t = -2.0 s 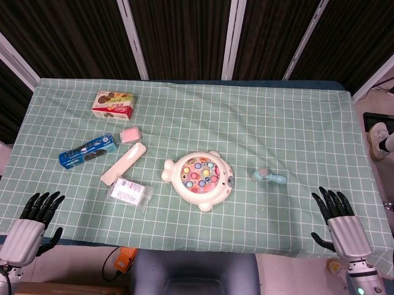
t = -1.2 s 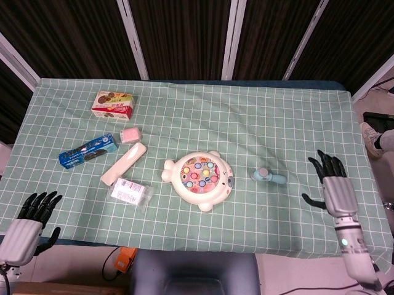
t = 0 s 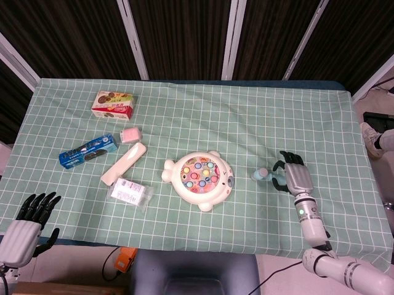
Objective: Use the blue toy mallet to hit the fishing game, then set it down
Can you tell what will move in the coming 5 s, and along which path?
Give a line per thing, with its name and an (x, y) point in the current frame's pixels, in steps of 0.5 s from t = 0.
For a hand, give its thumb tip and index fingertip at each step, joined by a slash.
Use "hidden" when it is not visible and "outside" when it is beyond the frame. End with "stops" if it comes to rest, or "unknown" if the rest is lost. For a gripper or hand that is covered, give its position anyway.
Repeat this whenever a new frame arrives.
blue toy mallet: (268, 176) (268, 176) (268, 176) (268, 176) (268, 176) (268, 177) (268, 176) (270, 176) (270, 174) (269, 173) (258, 169)
right robot hand: (273, 178)/(273, 170) (268, 179)/(268, 171) (267, 179)/(268, 171) (267, 179)/(268, 171) (266, 179)/(268, 172) (266, 179)/(267, 173) (267, 179)/(268, 173) (268, 178)/(271, 171) (268, 176)/(272, 171) (267, 176)/(271, 171) (257, 172)/(261, 168)

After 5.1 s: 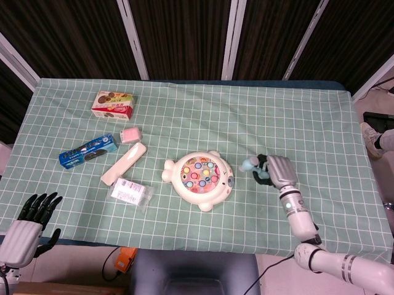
blue toy mallet: (255, 168) (211, 178) (210, 174) (214, 173) (216, 174) (216, 174) (213, 171) (215, 172) (232, 170) (258, 178) (264, 180)
right robot hand: (254, 171)/(259, 167) (211, 183)/(211, 174) (211, 179)/(210, 170) (215, 178)/(214, 169) (218, 179)/(216, 170) (218, 179)/(216, 169) (215, 175)/(213, 166) (216, 176)/(215, 166) (231, 174)/(231, 163) (257, 182)/(260, 174) (262, 183)/(267, 177)

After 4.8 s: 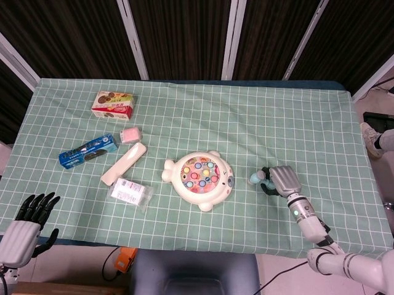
blue toy mallet: (263, 181) (266, 179) (269, 180) (271, 180) (274, 179) (276, 178) (277, 179) stops
right robot hand: (262, 184)/(266, 178) (263, 183)/(268, 176) (266, 184)/(271, 177) (269, 183)/(273, 177) (271, 183)/(275, 175) (273, 182)/(277, 174) (274, 182)/(278, 174) (275, 183)/(277, 173) (276, 187)/(276, 170) (276, 187)/(276, 168) (276, 184)/(278, 165)

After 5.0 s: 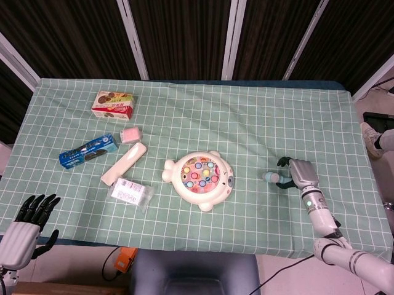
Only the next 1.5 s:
right robot hand: (276, 184)/(278, 165) (279, 182)/(280, 163) (281, 185)/(283, 160) (289, 200)/(291, 157)

